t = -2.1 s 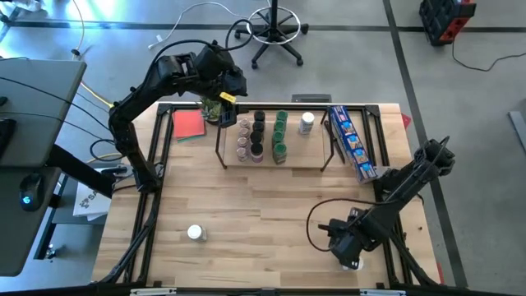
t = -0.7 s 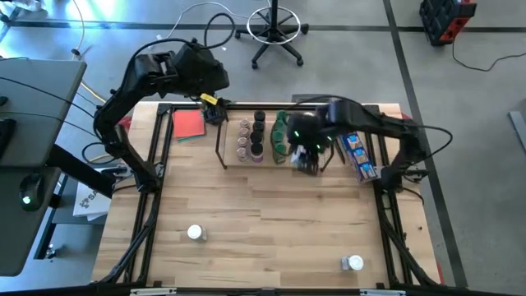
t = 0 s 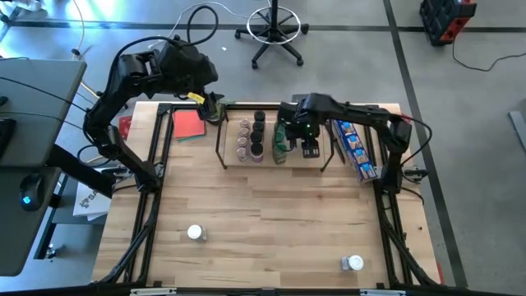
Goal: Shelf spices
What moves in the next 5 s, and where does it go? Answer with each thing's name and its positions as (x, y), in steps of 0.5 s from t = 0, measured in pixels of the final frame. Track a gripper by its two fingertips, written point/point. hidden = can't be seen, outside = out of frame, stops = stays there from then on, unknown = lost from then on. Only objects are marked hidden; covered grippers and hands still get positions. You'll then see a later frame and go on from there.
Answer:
white-capped spice jar: (197, 234) (197, 234) (197, 234) (197, 234) (197, 234) (197, 234) (197, 234) hidden hidden hidden (274, 172)
robot's left gripper: (216, 81)/(222, 96) (216, 80)/(222, 96) (216, 80)/(222, 96) (217, 82)/(223, 97) (194, 112)/(193, 129) (178, 172)/(179, 185) (186, 214)/(186, 229) (191, 225)/(194, 241) (196, 229)/(199, 244) (212, 221)/(214, 232) (270, 168)/(272, 178)
robot's right gripper: (308, 147)/(307, 138) (307, 145)/(307, 133) (309, 142)/(309, 130) (312, 135)/(313, 122) (301, 121)/(310, 110) (295, 114)/(305, 102) (301, 131)/(307, 117) (297, 127)/(303, 114) (297, 127)/(303, 114) (315, 115)/(323, 102) (350, 108)/(359, 95)

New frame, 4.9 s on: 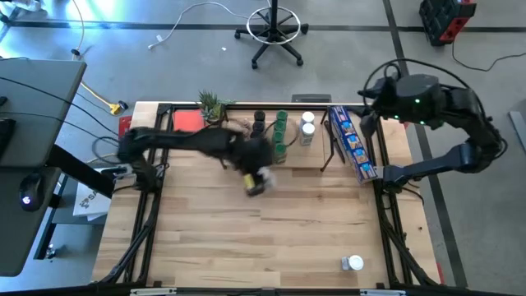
white-capped spice jar: (266, 177) (306, 153) (307, 152) (308, 147) (308, 144) hidden hidden hidden (308, 143) stops
robot's left gripper: (258, 175)/(260, 186) (300, 147)/(302, 157) (302, 144)/(304, 156) (307, 136)/(309, 149) (312, 128)/(314, 142) (312, 153)/(312, 156) (311, 151)/(311, 151) (317, 144)/(317, 144) (299, 134)/(299, 134) (267, 131)/(267, 131) (269, 146)/(269, 146)
robot's right gripper: (347, 108)/(355, 94) (355, 105)/(365, 92) (356, 106)/(366, 93) (356, 106)/(367, 94) (357, 107)/(367, 93) (358, 105)/(368, 92) (358, 105)/(368, 92) (357, 108)/(366, 95) (363, 183)/(358, 171) (366, 249)/(356, 236) (372, 279)/(365, 260)

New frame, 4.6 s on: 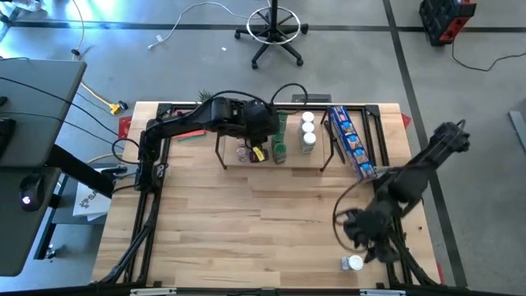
white-capped spice jar: (352, 263) (352, 263) (352, 263) hidden hidden hidden hidden hidden hidden hidden (307, 150)
robot's left gripper: (266, 133)/(266, 133) (269, 146)/(269, 146) (268, 149)/(268, 149) (269, 152)/(269, 152) (266, 149)/(266, 149) (257, 133)/(257, 133) (240, 127)/(240, 127) (229, 120)/(229, 120) stops
robot's right gripper: (366, 261)/(356, 247) (371, 280)/(364, 260) (362, 275)/(358, 253) (357, 276)/(352, 255) (349, 266)/(347, 254) (337, 229)/(333, 218) (323, 190)/(318, 179) (313, 161)/(310, 152) (308, 162)/(305, 151) (306, 160)/(305, 147) (300, 152)/(300, 139)

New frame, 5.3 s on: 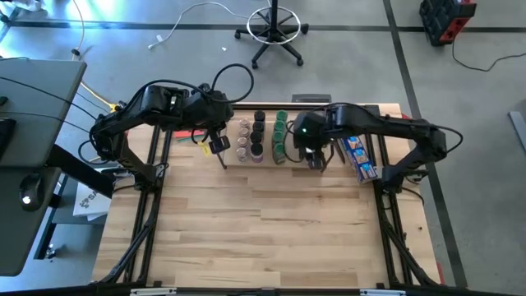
robot's left gripper: (228, 118)/(228, 118) (230, 119)/(230, 119) (230, 119)/(230, 119) (231, 120)/(231, 120) (233, 119)/(233, 119) (213, 114)/(213, 114) (225, 137)/(225, 137) (215, 137)/(215, 137) (198, 142)/(198, 142) (200, 154)/(200, 154) (209, 154)/(209, 154)
robot's right gripper: (304, 154)/(302, 141) (308, 168)/(308, 167) (307, 156)/(307, 156) (307, 149)/(307, 149) (332, 137)/(332, 137) (358, 154)/(358, 154) (341, 150)/(341, 150) (344, 142)/(344, 142) (342, 145)/(342, 145) (334, 152)/(334, 152) (331, 153)/(331, 153)

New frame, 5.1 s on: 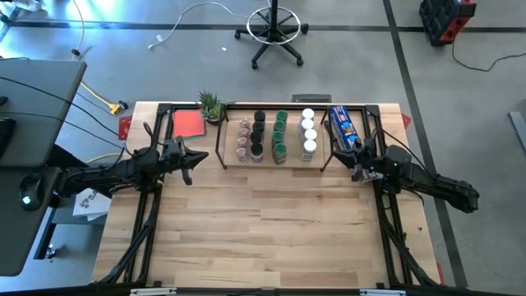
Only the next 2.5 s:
robot's right gripper: (331, 153)/(331, 153) (331, 153)/(331, 153) (330, 168)/(330, 168) stops

